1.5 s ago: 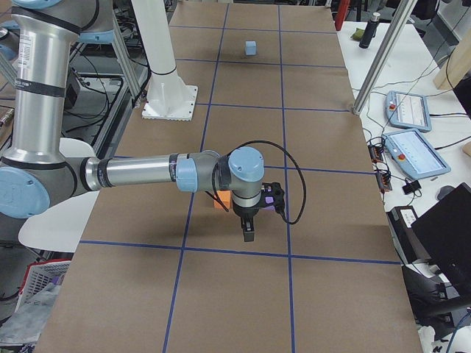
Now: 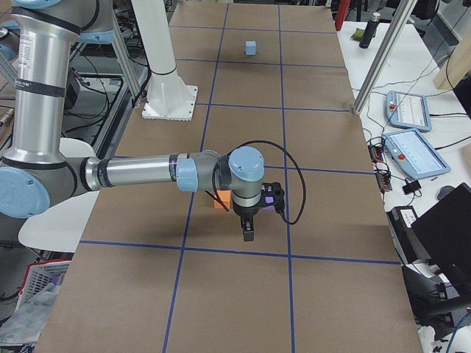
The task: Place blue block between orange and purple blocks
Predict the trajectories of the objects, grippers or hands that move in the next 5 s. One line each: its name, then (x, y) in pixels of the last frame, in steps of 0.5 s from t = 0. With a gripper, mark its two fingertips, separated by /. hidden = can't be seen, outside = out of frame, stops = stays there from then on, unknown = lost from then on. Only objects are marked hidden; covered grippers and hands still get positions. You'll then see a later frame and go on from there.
light blue block: (251, 48) (251, 48) (251, 48) (251, 48) (251, 50) (254, 61) (256, 72) (256, 87) (252, 99) hidden hidden
robot's left gripper: outside (261, 12)/(260, 17) (254, 34)/(255, 41) (249, 42)/(249, 49) (248, 46)/(248, 53) (252, 51)/(252, 56) (258, 65)/(258, 70) (255, 89)/(255, 94) (251, 99)/(251, 105) (254, 89)/(253, 99) (263, 60)/(259, 69)
robot's right gripper: (245, 212)/(248, 237) (245, 211)/(248, 236) (245, 211)/(248, 236) (245, 211)/(248, 236) (245, 211)/(248, 236) (245, 211)/(248, 236) (245, 209)/(248, 234) (247, 204)/(251, 229) (247, 197)/(252, 222) (249, 188)/(255, 212) (258, 158)/(264, 181)

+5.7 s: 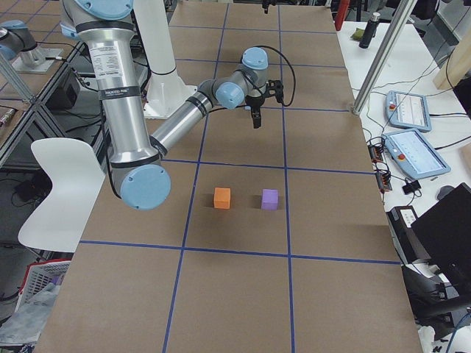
light blue block: hidden hidden (251, 101) (251, 101) (251, 101) (251, 101) (256, 101) (259, 130) (256, 157) (248, 182) (246, 191)
robot's left gripper: (270, 7)/(263, 14) outside outside outside outside stops
robot's right gripper: (253, 110)/(256, 127) (246, 95)/(249, 108) (251, 89)/(253, 100) (251, 92)/(253, 103) (251, 97)/(253, 108) (251, 100)/(252, 107) (256, 99)/(257, 106) (262, 124)/(264, 133) (254, 159)/(255, 169) (246, 180)/(247, 191) (248, 194)/(248, 205)

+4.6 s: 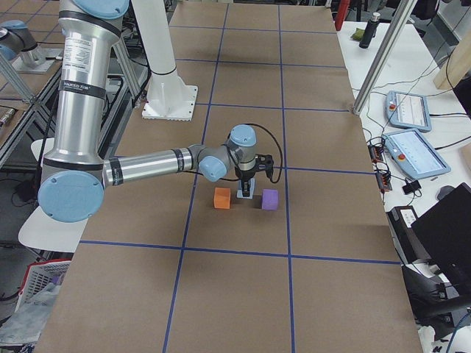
light blue block: (246, 188) (247, 192) (247, 196) (248, 199) (248, 199) (248, 199) hidden hidden hidden hidden hidden
robot's right gripper: (247, 184)/(247, 195) (249, 195)/(249, 207) (249, 193)/(249, 205) (249, 185)/(250, 204) (250, 178)/(252, 198) (251, 200)/(257, 222) (243, 212)/(250, 236) stops

